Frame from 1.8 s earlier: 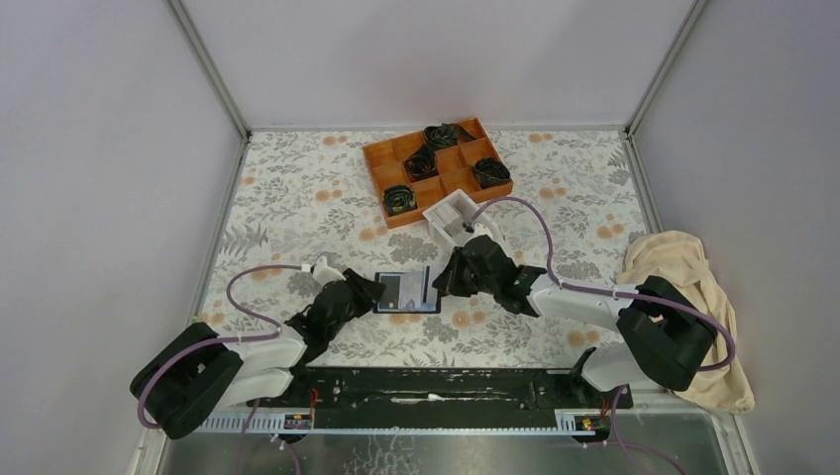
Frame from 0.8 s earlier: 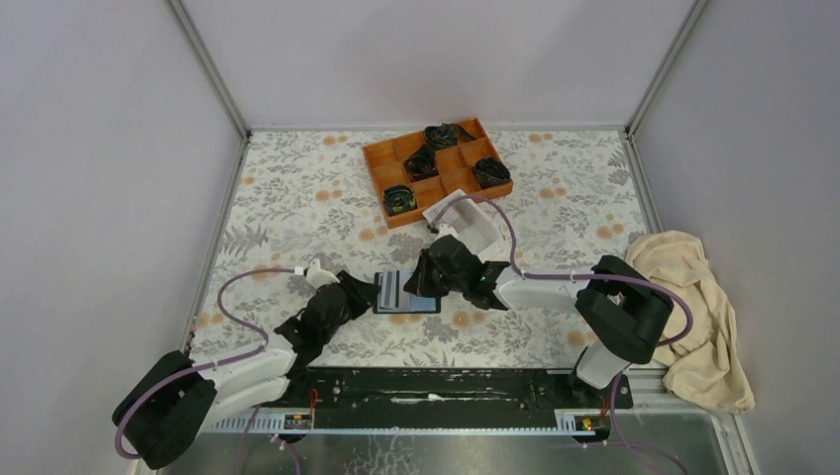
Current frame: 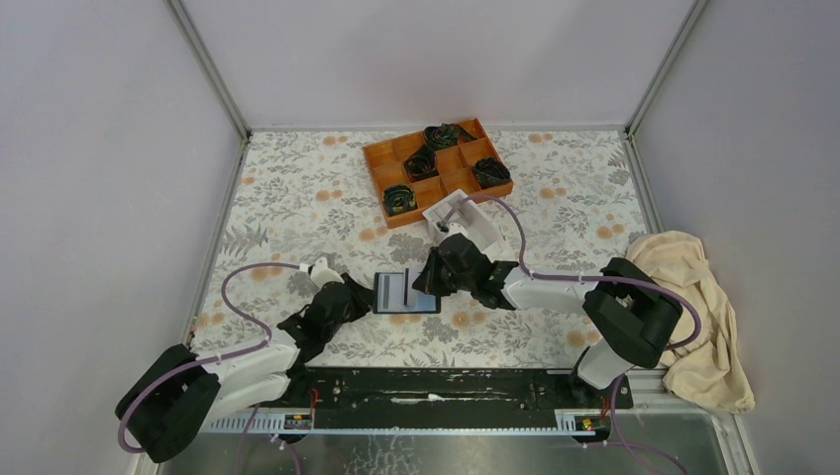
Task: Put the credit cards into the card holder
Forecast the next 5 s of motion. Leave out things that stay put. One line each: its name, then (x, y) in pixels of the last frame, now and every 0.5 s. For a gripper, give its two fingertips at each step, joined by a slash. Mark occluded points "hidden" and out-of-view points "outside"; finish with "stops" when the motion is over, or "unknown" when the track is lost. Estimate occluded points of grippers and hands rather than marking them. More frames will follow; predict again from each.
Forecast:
robot's right gripper: (415, 284)/(415, 284) (418, 287)/(418, 287) (418, 288)/(418, 288) (417, 289)/(417, 289) (416, 292)/(416, 292) (414, 292)/(414, 292) (410, 290)/(412, 290) (406, 291)/(415, 290) (400, 291)/(411, 290) stops

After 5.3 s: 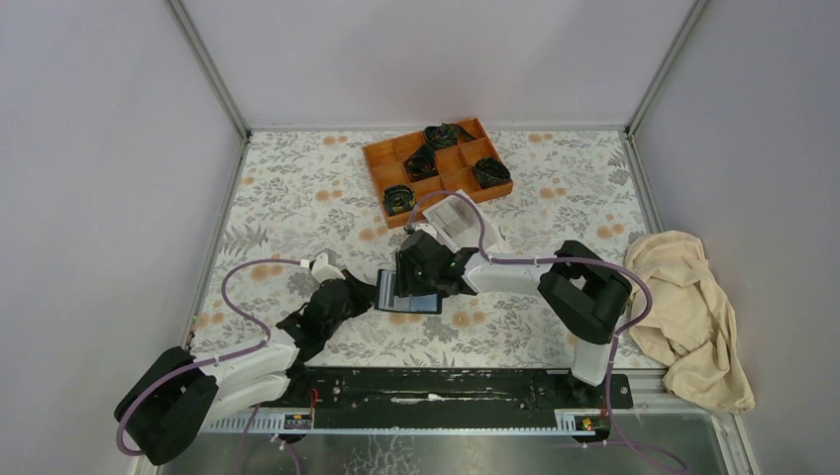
robot's left gripper: (377, 288)/(377, 288) (375, 292)/(376, 292) (374, 295)/(374, 294) (374, 295)/(374, 295) (374, 295)/(374, 295) (375, 295)/(375, 295) (373, 294)/(375, 293) (366, 291)/(378, 285) (375, 273)/(390, 267) (388, 257)/(403, 251) (401, 245)/(415, 238)
robot's right gripper: (396, 291)/(411, 289) (407, 290)/(412, 290) (412, 289)/(412, 289) (412, 290)/(412, 290) (407, 291)/(407, 291) (404, 291)/(404, 291) (401, 291)/(407, 290) (401, 269)/(418, 263) (441, 212)/(461, 209) (450, 203)/(470, 202) (446, 204)/(463, 205)

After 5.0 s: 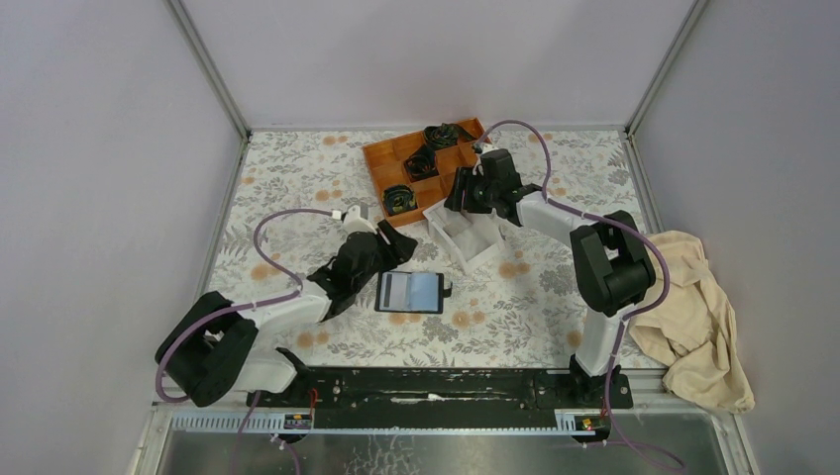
black credit card: hidden hidden hidden hidden (462, 215) (462, 219) (467, 214) (472, 215) (472, 240) (469, 278) (462, 297)
robot's left gripper: (399, 246)/(414, 240) (411, 243)/(425, 237) (418, 241)/(431, 235) (421, 242)/(433, 237) (422, 241)/(434, 236) (422, 240)/(434, 235) (422, 237)/(435, 232) (425, 228)/(440, 224) (429, 240)/(441, 241) (435, 273)/(442, 276) (444, 274)/(450, 281)
robot's right gripper: (446, 204)/(463, 205) (445, 205)/(460, 207) (447, 206)/(458, 207) (449, 205)/(456, 206) (455, 206)/(457, 206) (462, 210)/(462, 210) (470, 200)/(470, 200) (482, 196)/(482, 196) (482, 229)/(482, 229) (481, 262)/(481, 262) (475, 284)/(475, 284)

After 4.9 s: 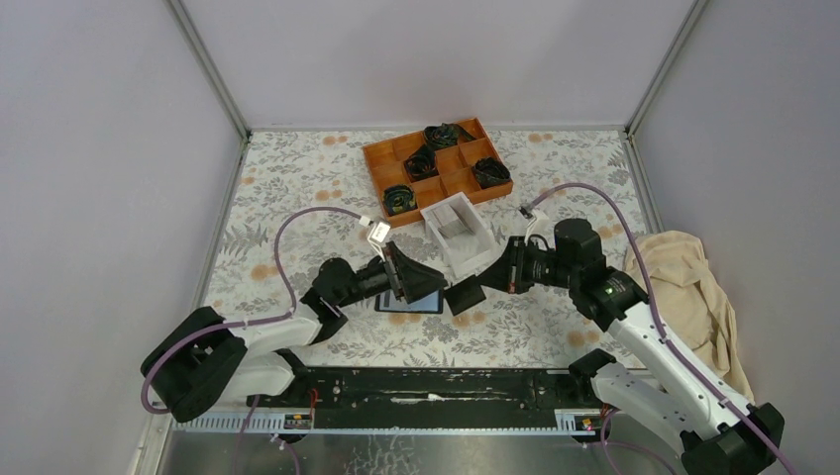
black credit card: (463, 295) (458, 305) (458, 307) (459, 308) (449, 298) (424, 279) (408, 278) (402, 283) (403, 286) stops
robot's left gripper: (442, 273)/(448, 280) (448, 282)/(454, 290) (450, 296)/(453, 303) (452, 308)/(452, 308) (448, 305)/(448, 305) (422, 278)/(422, 278) (405, 277)/(405, 277) (399, 282)/(399, 282) (400, 286)/(400, 286) stops
robot's right gripper: (476, 279)/(476, 279) (470, 289)/(470, 289) (469, 290)/(469, 290) (466, 292)/(466, 292) (463, 291)/(470, 290) (463, 284)/(464, 283) (449, 290)/(449, 290) (444, 291)/(444, 291) stops

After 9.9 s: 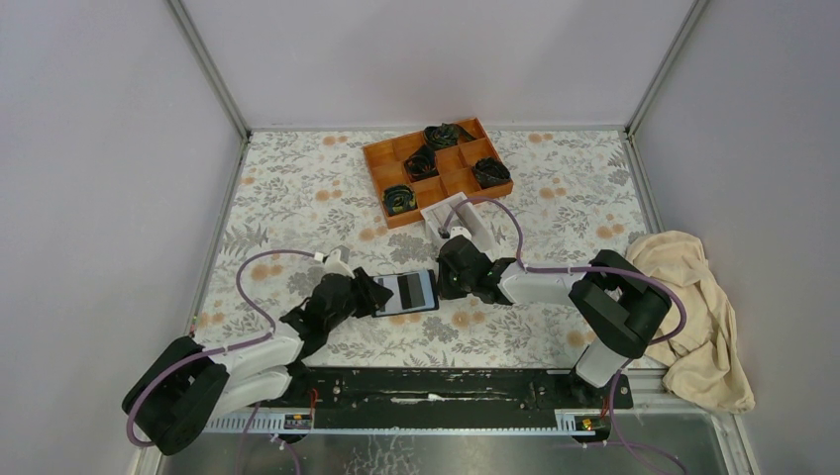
robot's left gripper: (384, 294)/(392, 292) (392, 290)/(393, 290) (394, 292)/(394, 292) (402, 293)/(402, 293) (408, 291)/(408, 291) (403, 283)/(411, 283) (375, 286)/(394, 282) (367, 295)/(389, 286) (366, 301)/(389, 291) stops
robot's right gripper: (437, 290)/(437, 290) (437, 290)/(437, 290) (437, 290)/(437, 290) (437, 290)/(437, 290) (437, 290)/(437, 290) (437, 291)/(437, 290) (432, 295)/(442, 293) (437, 299)/(451, 296) (438, 302)/(454, 298) (437, 300)/(453, 296) (434, 294)/(449, 291)

